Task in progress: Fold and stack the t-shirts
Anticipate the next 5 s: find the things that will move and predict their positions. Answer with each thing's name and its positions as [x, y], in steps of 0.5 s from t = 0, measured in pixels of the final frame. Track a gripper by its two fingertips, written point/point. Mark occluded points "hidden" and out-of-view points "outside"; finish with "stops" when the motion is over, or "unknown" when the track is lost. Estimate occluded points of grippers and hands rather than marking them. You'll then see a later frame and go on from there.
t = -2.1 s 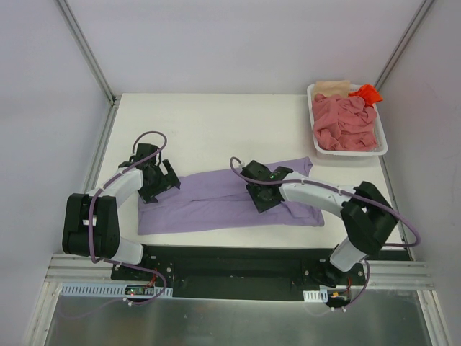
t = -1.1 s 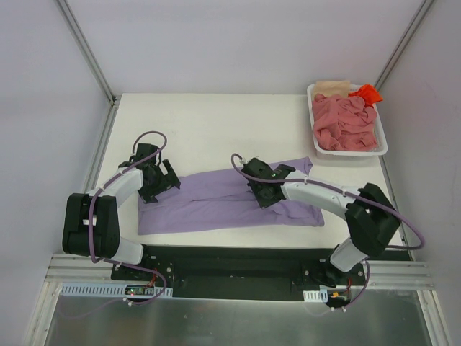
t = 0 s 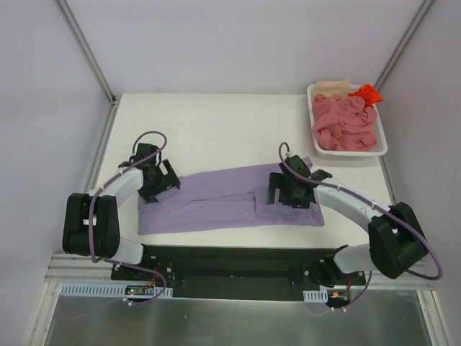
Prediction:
purple t-shirt: [230, 199] [226, 180] [226, 176] [226, 175] [228, 175] [237, 172] stops
robot's left gripper: [158, 199]/[179, 187] [177, 209]/[197, 198] [211, 214]/[233, 208] [185, 210]/[208, 203] [178, 221]/[201, 214] [181, 224]/[204, 217] [196, 237]/[217, 237] [207, 242]/[210, 242] [206, 244]/[207, 244] stops
robot's right gripper: [268, 203]/[292, 206] [249, 149]/[268, 154] [237, 121]/[256, 120] [224, 188]/[244, 178] [230, 189]/[249, 182] [246, 175]/[266, 169] [254, 195]/[276, 189] [259, 219]/[281, 214] [256, 238]/[276, 231] [259, 246]/[272, 241] [269, 243]/[269, 243]

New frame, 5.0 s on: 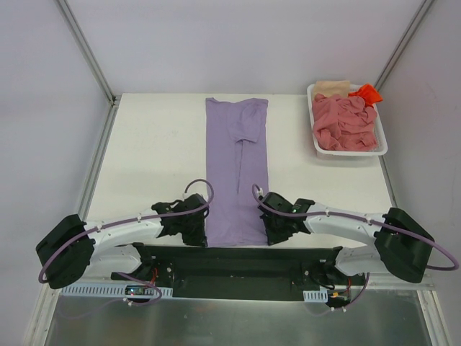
purple t-shirt: [237, 173] [234, 180] [235, 166] [236, 155] [235, 150] stops
robot's left gripper: [205, 245]/[205, 245] [204, 253]/[205, 253] [211, 209]/[212, 209] [208, 161]/[208, 161] [210, 146]/[211, 146] [210, 145]/[210, 145] [200, 148]/[222, 146] [189, 191]/[207, 186] [201, 196]/[207, 194] [207, 191]/[208, 191] [207, 191]/[208, 191]
robot's right gripper: [270, 244]/[270, 244] [264, 251]/[264, 251] [258, 207]/[258, 207] [258, 162]/[258, 162] [260, 150]/[260, 150] [261, 147]/[261, 147] [253, 148]/[275, 147] [263, 176]/[284, 177] [258, 191]/[277, 194] [255, 191]/[271, 194] [257, 189]/[264, 190]

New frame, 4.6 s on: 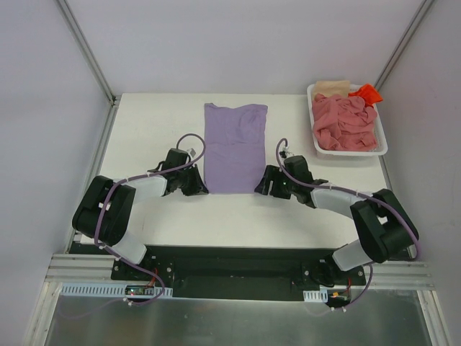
purple t-shirt: [235, 149] [235, 149] [234, 157] [234, 175] [239, 191] [241, 187] [242, 180] [242, 174] stops
robot's left gripper: [207, 191]/[208, 191] [207, 191]/[208, 191] [206, 195]/[206, 195] [203, 210]/[203, 210] [199, 208]/[200, 208] [203, 175]/[203, 175] [209, 153]/[209, 153] [210, 146]/[210, 146] [213, 145]/[214, 145] [202, 156]/[221, 150] [207, 171]/[224, 166]
robot's right gripper: [256, 190]/[269, 192] [258, 189]/[264, 190] [262, 195]/[262, 195] [261, 222]/[261, 222] [268, 222]/[268, 222] [278, 186]/[278, 186] [282, 164]/[282, 164] [278, 154]/[278, 154] [276, 153]/[278, 153] [268, 148]/[289, 150] [289, 182]/[310, 184]

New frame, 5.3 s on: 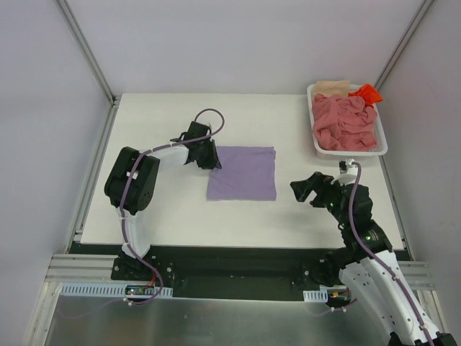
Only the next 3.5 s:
purple t-shirt: [241, 173] [223, 162] [211, 140] [189, 124] [156, 121] [141, 116] stops
robot's left gripper: [218, 167]/[221, 167] [202, 157]/[203, 156] [192, 128]/[193, 128] [165, 120]/[165, 120] [130, 113]/[131, 113] [117, 106]/[119, 106] [105, 92]/[130, 89] [155, 128]/[182, 123]
robot's right gripper: [292, 183]/[312, 185] [288, 188]/[308, 189] [290, 188]/[311, 190] [291, 189]/[313, 192] [290, 192]/[312, 195] [291, 192]/[313, 196] [294, 195]/[316, 199] [297, 193]/[320, 197]

